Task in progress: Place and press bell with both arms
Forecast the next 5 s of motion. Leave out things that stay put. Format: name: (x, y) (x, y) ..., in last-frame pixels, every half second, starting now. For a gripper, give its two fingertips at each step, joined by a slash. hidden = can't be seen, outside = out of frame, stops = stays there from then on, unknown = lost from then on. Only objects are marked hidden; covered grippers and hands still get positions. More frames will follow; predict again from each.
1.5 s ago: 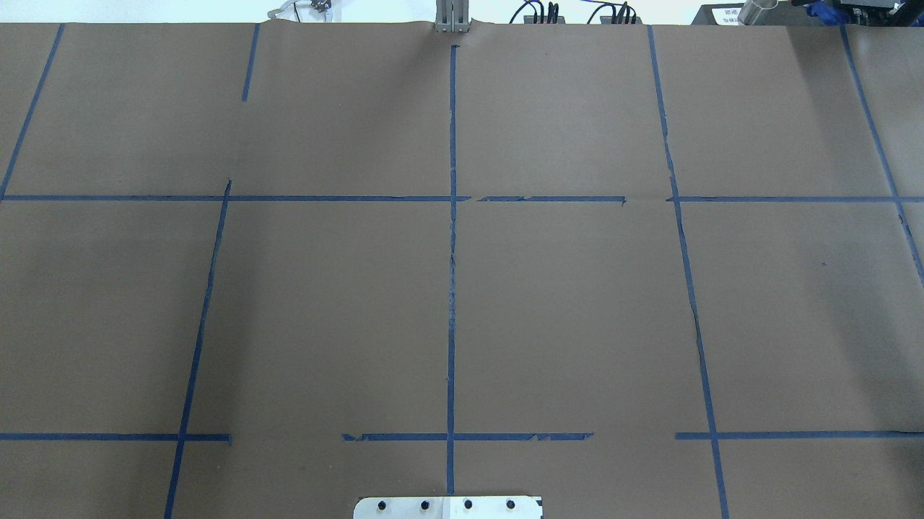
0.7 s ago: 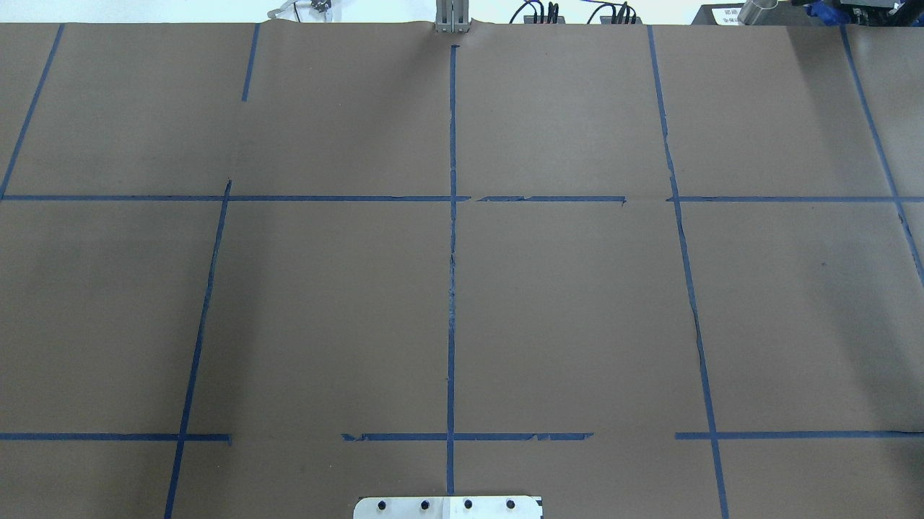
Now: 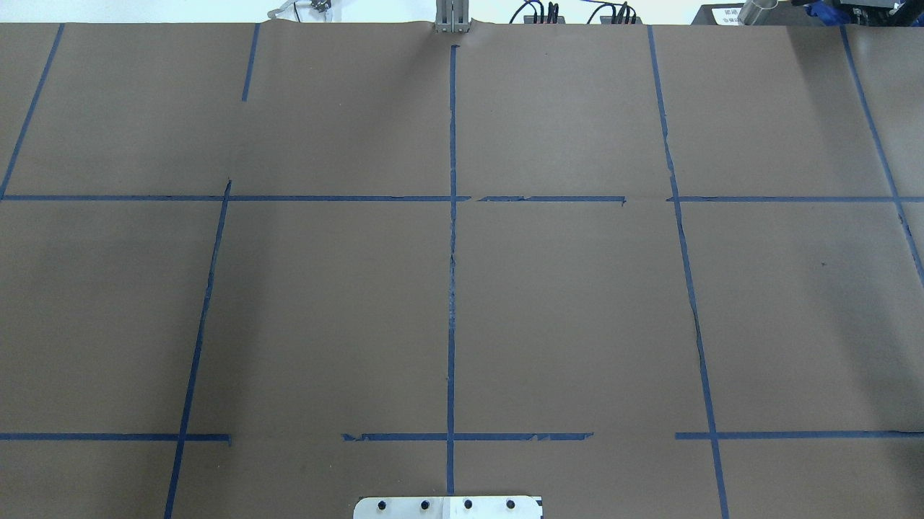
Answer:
light blue bell: hidden hidden hidden hidden hidden hidden hidden hidden hidden (48, 388) (169, 338)
robot's left gripper: outside outside outside outside outside outside outside outside outside (28, 384)/(60, 380) (167, 341)/(201, 331)

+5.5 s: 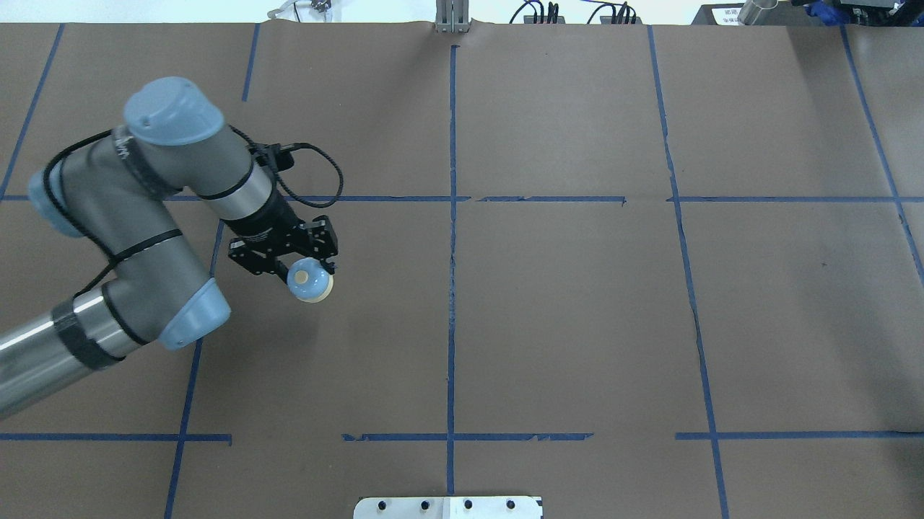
light blue bell: (309, 281) (412, 246) (448, 244) stops
robot's left gripper: (294, 279)/(331, 269) (396, 243)/(431, 233) (429, 244)/(463, 233) (432, 243)/(467, 233) (428, 193)/(478, 176) (349, 157)/(403, 134) (206, 180)/(261, 167) (97, 203)/(153, 199) (80, 208)/(136, 205) stops
robot's right gripper: outside outside outside outside outside (873, 226)/outside (653, 201)/(707, 207) (491, 225)/(520, 232) (448, 233)/(448, 233) (446, 236)/(446, 236) (447, 242)/(447, 242)

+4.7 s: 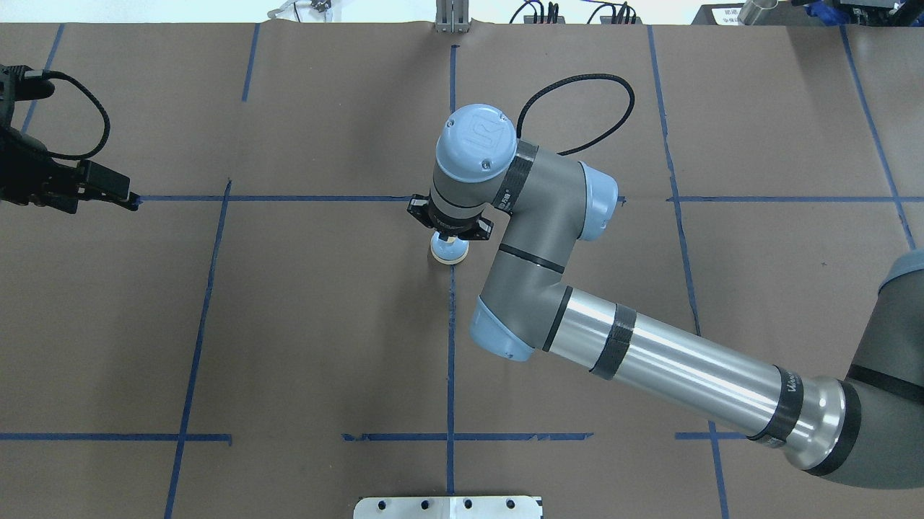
robot's left gripper: (79, 207)/(136, 204) (78, 208)/(135, 205) (75, 211)/(132, 208) (31, 212)/(86, 221) outside outside outside outside outside stops
robot's right gripper: (446, 237)/(446, 237) (445, 239)/(445, 239) (477, 216)/(477, 216) (636, 185)/(638, 185) (840, 155)/(879, 163) outside outside outside outside outside outside

